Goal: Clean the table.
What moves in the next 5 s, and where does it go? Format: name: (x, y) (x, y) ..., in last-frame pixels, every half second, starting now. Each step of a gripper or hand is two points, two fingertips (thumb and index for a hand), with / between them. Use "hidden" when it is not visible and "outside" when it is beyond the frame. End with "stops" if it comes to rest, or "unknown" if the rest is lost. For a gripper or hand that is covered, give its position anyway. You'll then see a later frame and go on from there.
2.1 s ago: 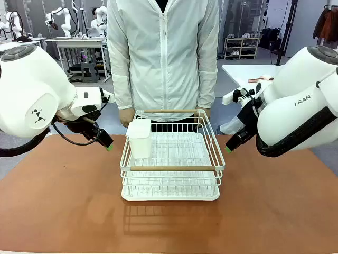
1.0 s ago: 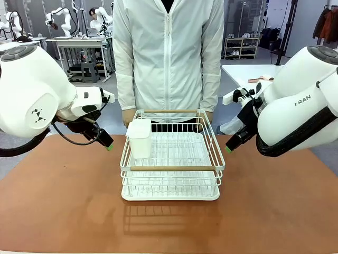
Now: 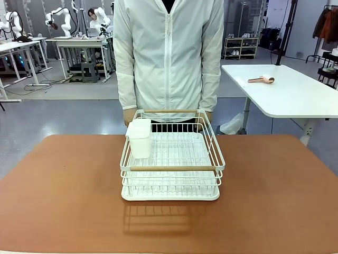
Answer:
pink-handled lint roller: (263, 79) (263, 79) (263, 79) (263, 79) (263, 79) (263, 79) (239, 73) (215, 67) (178, 69) (154, 70) (121, 75)
hand on the left: (135, 123)/(132, 129) (134, 123)/(131, 128) (131, 125)/(128, 130) (145, 126)/(142, 131) (182, 121)/(179, 126) (219, 115)/(215, 120) (209, 100)/(207, 105) (200, 86)/(198, 91) (174, 71)/(175, 80) (152, 66)/(154, 78) (118, 73)/(116, 83)
hand on the right: (199, 125)/(200, 131) (195, 124)/(196, 130) (192, 119)/(193, 125) (200, 106)/(202, 113) (224, 92)/(227, 96) (247, 77)/(252, 79) (233, 70)/(236, 73) (218, 62)/(219, 68) (182, 59)/(183, 66) (157, 57)/(156, 64) (186, 92)/(187, 99)

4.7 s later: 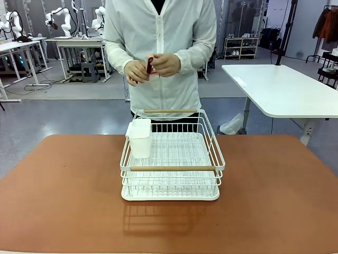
pink-handled lint roller: (150, 70) (102, 79) (94, 90) (89, 90) (85, 91) (80, 92) (81, 92) stops
hand on the left: (146, 67)/(148, 79) (99, 77)/(95, 86) (94, 86)/(90, 96) (90, 87)/(86, 97) (85, 87)/(82, 97) (81, 88)/(78, 98) (81, 89)/(79, 98) stops
hand on the right: (154, 56)/(152, 63) (206, 116)/(210, 123) (223, 125)/(224, 130) (216, 125)/(217, 130) (208, 125)/(209, 131) (201, 124)/(202, 131) stops
robot's left gripper: outside outside outside outside outside (15, 63)/(1, 93) (44, 78)/(32, 106) (56, 77)/(45, 105) (64, 80)/(54, 107) (68, 77)/(59, 104) (71, 84)/(65, 100)

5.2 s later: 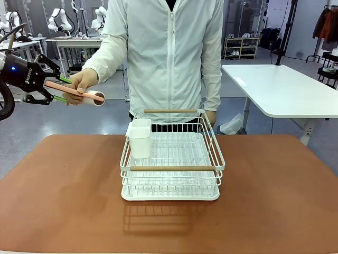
white wire dish rack: (171, 158) (171, 158) (171, 158) (171, 158) (171, 158) (171, 158) (175, 148) (178, 138) (186, 109) (188, 101) (173, 96)
hand on the left: (80, 91)/(80, 101) (80, 92)/(79, 102) (77, 86)/(70, 105) (95, 113)/(93, 122) (132, 123)/(129, 130) (128, 126)/(125, 141) (132, 114)/(128, 130) (136, 101)/(130, 120) (142, 86)/(138, 104) (147, 83)/(144, 102) (135, 81)/(133, 99)
hand on the right: (202, 124)/(203, 131) (202, 124)/(203, 131) (202, 124)/(202, 131) (200, 125)/(201, 132) (201, 125)/(203, 132) (209, 124)/(215, 135) (207, 119)/(215, 129) (204, 115)/(215, 123) (206, 97)/(217, 106) (205, 91)/(215, 102) (190, 87)/(198, 95)
robot's left gripper: (70, 86)/(67, 97) (69, 90)/(69, 91) (68, 87)/(67, 93) stops

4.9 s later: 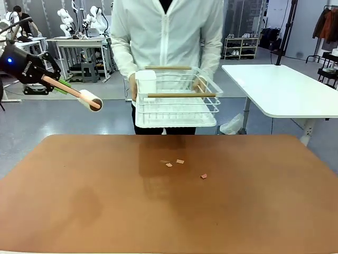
white wire dish rack: (176, 98) (159, 89) (154, 86) (157, 90) (161, 89) (160, 90) stops
pink-handled lint roller: (79, 95) (90, 115) (95, 124) (101, 127) (125, 137) (135, 149) (140, 156) (142, 161) (159, 161) (180, 161) (200, 161)
small paper scrap: (180, 161) (180, 161) (180, 161) (180, 161) (180, 161) (180, 161) (180, 161) (180, 161) (189, 159) (200, 157) (211, 155)
hand on the left: (137, 82)/(135, 101) (124, 77)/(122, 93) (123, 73)/(121, 87) (130, 75)/(127, 88) (132, 74)/(129, 87) (130, 75)/(128, 88) stops
hand on the right: (193, 88)/(201, 96) (178, 82)/(185, 91) (181, 79)/(186, 88) (185, 85)/(192, 92) (187, 83)/(194, 89) (185, 84)/(192, 89) (183, 85)/(190, 89) stops
robot's left gripper: (70, 87)/(66, 93) (84, 114)/(80, 117) (87, 115)/(84, 118) (94, 118)/(90, 121) (116, 128)/(113, 131) (131, 139)/(127, 142) (133, 150)/(130, 153) (135, 153)/(131, 156) (141, 152)/(137, 155) (167, 152)/(163, 155) (193, 153)/(189, 156)

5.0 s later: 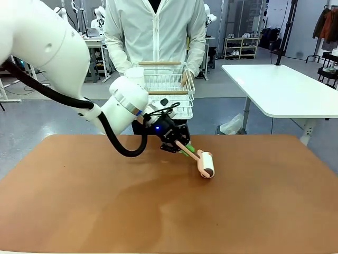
white wire dish rack: (158, 91) (158, 91) (159, 91) (159, 91) (159, 91) (161, 92) (164, 94) (171, 96) (169, 106) (164, 135) (164, 152)
pink-handled lint roller: (200, 161) (206, 151) (197, 141) (130, 124) (63, 107) (51, 102) stops
hand on the left: (128, 76)/(126, 89) (128, 76)/(126, 89) (129, 76)/(126, 89) (129, 76)/(127, 89) (130, 76)/(127, 89) (131, 76)/(128, 90) (134, 77)/(131, 91) (140, 78)/(138, 93) (142, 82)/(138, 96) (130, 105)/(126, 120) (127, 118)/(121, 134)
hand on the right: (182, 85)/(189, 90) (182, 85)/(189, 90) (182, 85)/(189, 90) (184, 85)/(190, 90) (185, 86)/(191, 90) (187, 86)/(193, 91) (190, 88)/(197, 92) (197, 89)/(204, 94) (197, 96)/(205, 101) (196, 107)/(202, 120) (200, 122)/(207, 137)
robot's left gripper: (193, 153)/(189, 156) (206, 152)/(202, 155) (203, 122)/(198, 125) (129, 95)/(124, 96) (47, 89)/(41, 89) stops

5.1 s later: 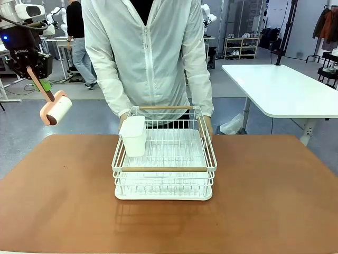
pink-handled lint roller: (51, 102) (51, 102) (52, 102) (52, 103) (59, 106) (69, 120) (73, 126) (76, 129) (84, 141) (84, 145) (84, 146)
small paper scrap: hidden hidden hidden hidden hidden (67, 132) (67, 133) (70, 135) (79, 147) (79, 150) (79, 151)
small reddish paper scrap: hidden hidden hidden hidden hidden (81, 131) (82, 131) (85, 133) (93, 144) (93, 148) (93, 148)
hand on the left: (126, 121)/(120, 137) (121, 127)/(117, 133) (134, 122)/(130, 129) (146, 117)/(143, 124) (140, 114)/(135, 120) (137, 115)/(132, 121) (131, 117)/(126, 123) stops
hand on the right: (201, 125)/(208, 141) (210, 129)/(214, 134) (207, 125)/(210, 131) (203, 121)/(206, 127) (201, 117)/(203, 124) (190, 117)/(192, 123) stops
robot's left gripper: (48, 90)/(42, 90) (48, 90)/(42, 90) (48, 90)/(42, 90) (48, 90)/(42, 90) (58, 95)/(52, 96) (67, 114)/(64, 117) (69, 118)/(67, 121) (72, 118)/(70, 122) (81, 133)/(79, 137) (81, 131)/(75, 143) (71, 133)/(62, 148)

